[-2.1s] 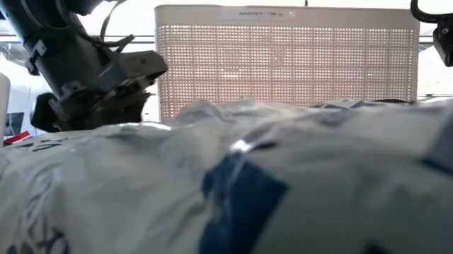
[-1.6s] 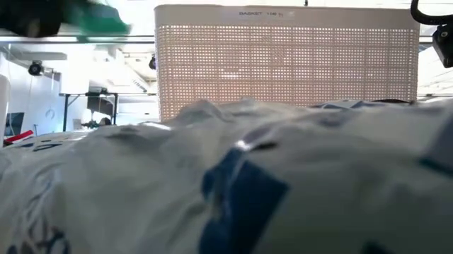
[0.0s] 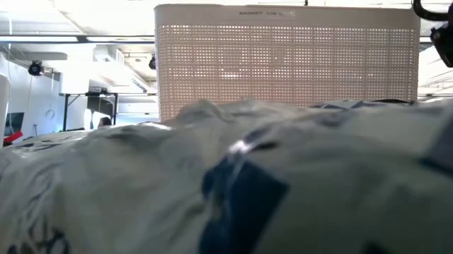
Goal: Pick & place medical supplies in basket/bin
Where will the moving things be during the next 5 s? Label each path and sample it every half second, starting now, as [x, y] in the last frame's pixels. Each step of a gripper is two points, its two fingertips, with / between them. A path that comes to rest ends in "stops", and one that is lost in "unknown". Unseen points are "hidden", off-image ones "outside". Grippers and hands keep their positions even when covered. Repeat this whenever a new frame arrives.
white perforated plastic basket: [287, 72] [287, 72] [287, 72] [256, 73] stops
left gripper: outside [151, 8]/[146, 35] [113, 23]/[111, 53] [113, 28]/[110, 59] [115, 27]/[111, 58] [117, 24]/[114, 55] [121, 24]/[118, 57] [119, 19]/[117, 55] [115, 11]/[115, 50] [115, 8]/[115, 49] [115, 16]/[114, 56]
right gripper: outside outside [402, 28]/[444, 52] [333, 18]/[367, 53] outside outside outside outside outside outside outside

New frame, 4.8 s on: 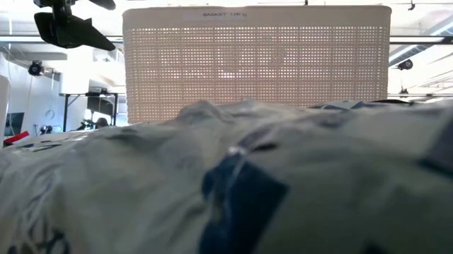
white perforated plastic basket: [257, 73] [257, 73] [257, 73] [258, 73] [264, 72] [270, 72] stops
left gripper: [115, 8]/[115, 49] [114, 28]/[113, 68] [112, 48]/[111, 87] [103, 63]/[104, 103] [64, 59]/[81, 104] [25, 55]/[57, 106] [5, 51]/[40, 106] [0, 50]/[30, 106] [0, 53]/[29, 108] [0, 57]/[30, 111] [33, 64]/[53, 113]
right gripper: outside outside outside [452, 56]/[452, 42] outside outside outside [448, 125]/[452, 113] [443, 137]/[452, 129] [428, 146]/[452, 139] [379, 118]/[408, 117]

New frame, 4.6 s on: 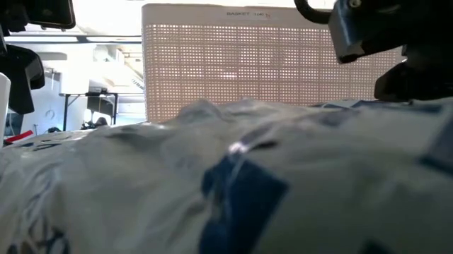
white perforated plastic basket: [272, 72] [272, 72] [272, 72] [272, 72] [290, 76] [302, 77] [303, 75] [313, 75] [321, 75] [329, 74] [331, 74]
left gripper: [0, 58]/[30, 112] [41, 66]/[59, 113] [82, 74]/[88, 113] [123, 82]/[117, 114] [163, 88]/[150, 114] [172, 86]/[163, 113] [159, 105]/[163, 117] [169, 137]/[182, 131] [176, 147]/[190, 140] [178, 159]/[188, 154] [156, 103]/[163, 104]
right gripper: [425, 148]/[452, 141] [368, 111]/[396, 111] [311, 73]/[340, 80] [255, 35]/[283, 49] [273, 20]/[294, 38] [295, 14]/[315, 34] [309, 22]/[330, 38] [312, 28]/[332, 40] stops

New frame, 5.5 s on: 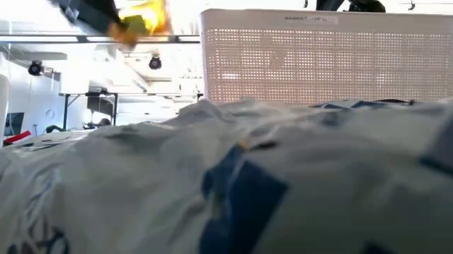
orange pill bottle: [142, 21] [212, 7] hidden hidden hidden hidden hidden hidden hidden hidden hidden
white plastic bottle: [1, 114] [1, 114] [1, 114] [1, 114] [1, 114] [1, 114] [2, 114] [6, 116] [14, 123] hidden [217, 1]
left gripper: [127, 30]/[132, 38] [202, 8]/[200, 18] outside outside outside [0, 42]/[21, 68] [0, 108]/[29, 118] [0, 142]/[28, 148] [0, 134]/[21, 138] outside [219, 0]/[204, 0]
right gripper: [313, 28]/[334, 41] [313, 28]/[334, 41] [318, 25]/[341, 40] [321, 23]/[347, 39] [317, 22]/[346, 38] [318, 18]/[350, 35] stops

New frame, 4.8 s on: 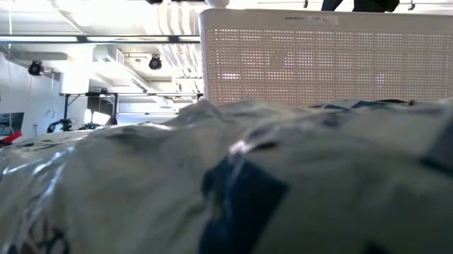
left gripper: [219, 0]/[204, 0] outside outside outside outside outside outside outside outside outside [282, 14]/[245, 23]
right gripper: [319, 18]/[348, 35] [322, 18]/[352, 34] [321, 18]/[351, 34] [320, 18]/[350, 34] [324, 19]/[345, 32] [327, 23]/[338, 28] [326, 22]/[338, 28] [324, 20]/[338, 25] outside outside outside

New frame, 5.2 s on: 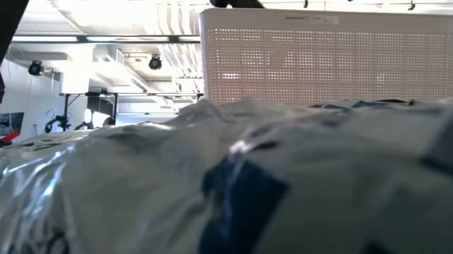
left gripper: [269, 13]/[234, 18] outside outside outside outside [110, 25]/[111, 115] [60, 65]/[61, 116] [10, 105]/[10, 116] [0, 132]/[0, 132] [0, 154]/[0, 150] [0, 162]/[0, 159]
right gripper: outside outside outside outside outside outside outside [413, 78]/[443, 95] [398, 104]/[434, 116] [383, 135]/[420, 141] [382, 140]/[399, 142]

